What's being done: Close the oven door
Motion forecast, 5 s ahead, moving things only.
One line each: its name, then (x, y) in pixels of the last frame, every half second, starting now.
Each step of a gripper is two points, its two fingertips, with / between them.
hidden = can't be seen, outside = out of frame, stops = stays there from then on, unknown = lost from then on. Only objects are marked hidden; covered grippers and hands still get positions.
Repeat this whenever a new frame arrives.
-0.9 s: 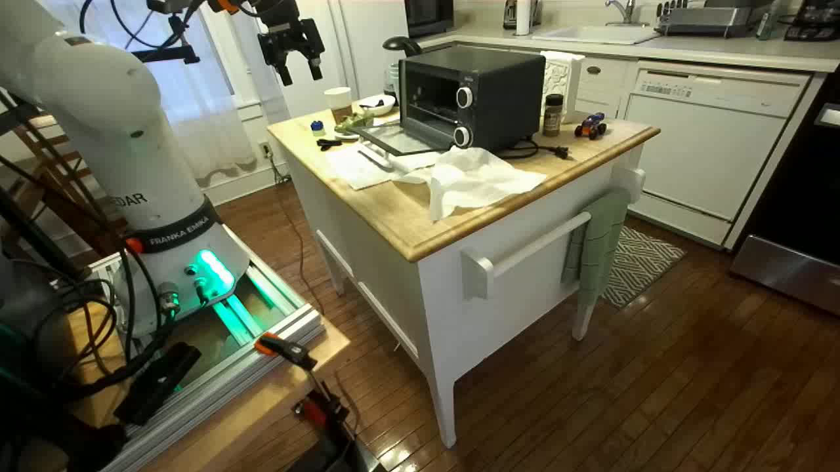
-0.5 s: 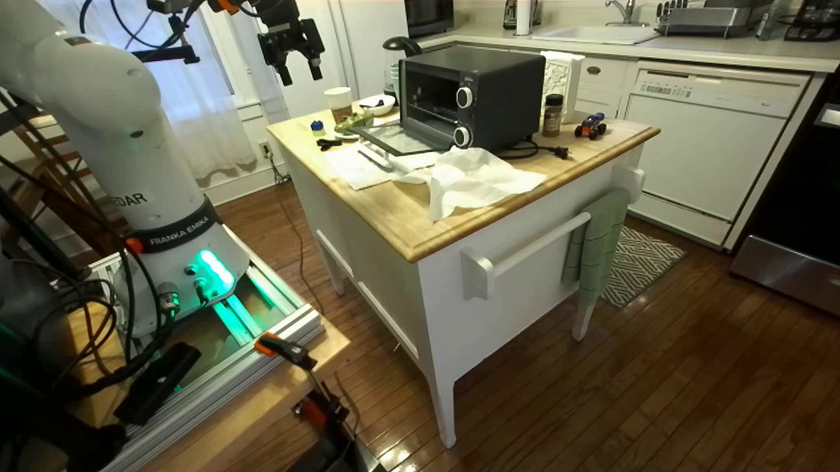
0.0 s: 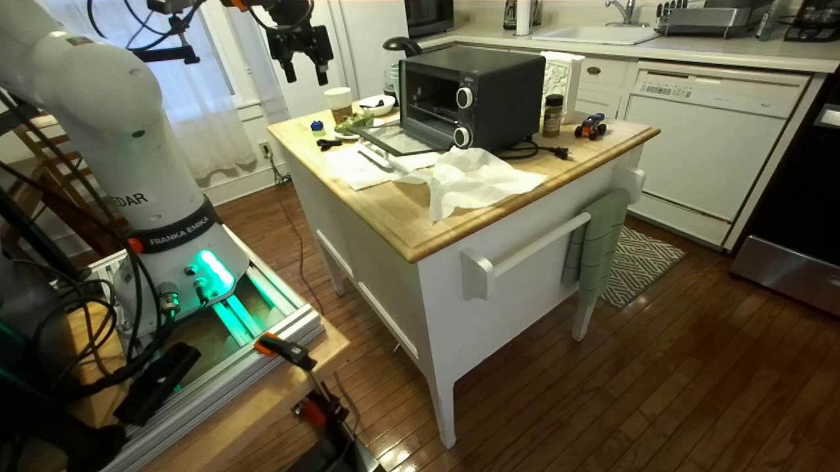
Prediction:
toaster oven glass door: (392, 140) (392, 140) (392, 140) (392, 140) (392, 140) (392, 140) (392, 140) (392, 139) (392, 137) (394, 132) (402, 115)
gripper: (323, 84)/(295, 82) (348, 113)/(319, 93) (358, 135)/(333, 103) (358, 136)/(335, 104) (377, 142)/(365, 113) (383, 152)/(381, 143) (393, 162)/(393, 162) (401, 163)/(401, 163) (405, 163)/(405, 162) (405, 149)/(405, 148) (413, 118)/(413, 117)

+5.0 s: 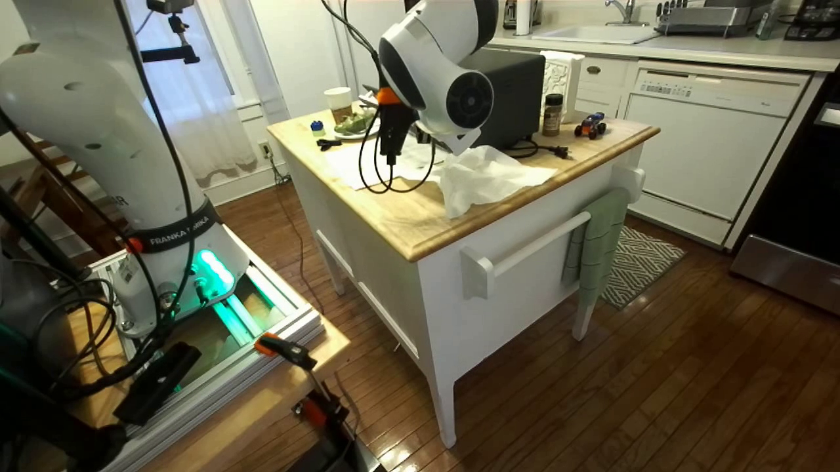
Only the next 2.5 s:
toaster oven glass door: (402, 115) (413, 107) (416, 105) (420, 103) (424, 102) (428, 101)
gripper: (413, 118)/(413, 117) (425, 103)/(425, 102) (431, 99)/(431, 99) (421, 103)/(421, 102) (405, 100)/(402, 83) (397, 79)/(383, 51)

